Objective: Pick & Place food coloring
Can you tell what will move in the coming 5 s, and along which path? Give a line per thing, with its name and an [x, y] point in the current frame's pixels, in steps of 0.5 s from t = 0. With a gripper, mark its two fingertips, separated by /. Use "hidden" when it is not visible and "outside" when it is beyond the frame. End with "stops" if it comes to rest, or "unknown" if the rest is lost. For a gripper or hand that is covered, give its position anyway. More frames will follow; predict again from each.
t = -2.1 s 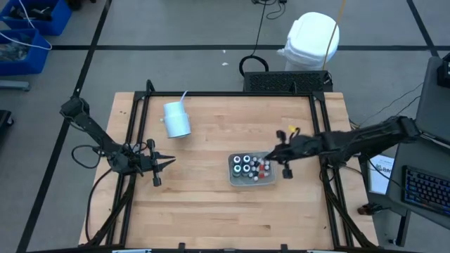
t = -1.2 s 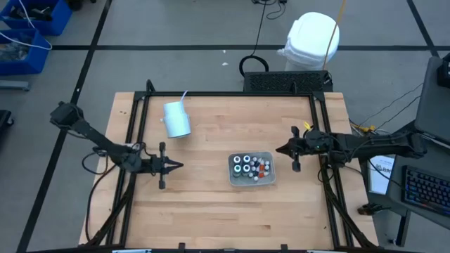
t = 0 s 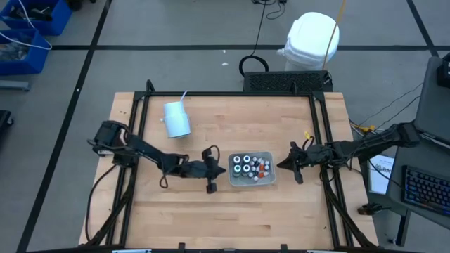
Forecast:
robot's left gripper: [227, 171]/[227, 171] [227, 167]/[227, 168] [228, 165]/[228, 165] [228, 164]/[228, 164] [227, 164]/[227, 164] [224, 161]/[224, 161] [213, 157]/[213, 158] [193, 158]/[193, 158] [185, 160]/[185, 160] [176, 156]/[176, 156] [176, 155]/[176, 155]
robot's right gripper: [279, 166]/[279, 166] [279, 168]/[279, 168] [276, 169]/[276, 169] [274, 171]/[274, 171] [273, 172]/[273, 172] [275, 171]/[275, 171] [275, 157]/[275, 157] [284, 149]/[284, 149] [287, 148]/[287, 148] [285, 146]/[285, 146] [284, 154]/[284, 154]

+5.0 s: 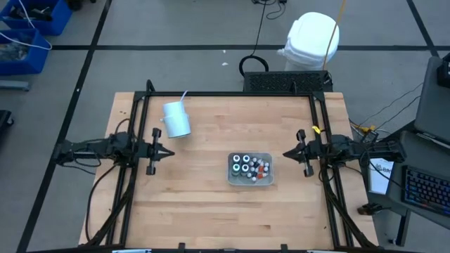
robot's right gripper: [284, 155]/[284, 155] [282, 153]/[282, 153] [282, 143]/[282, 143] stops

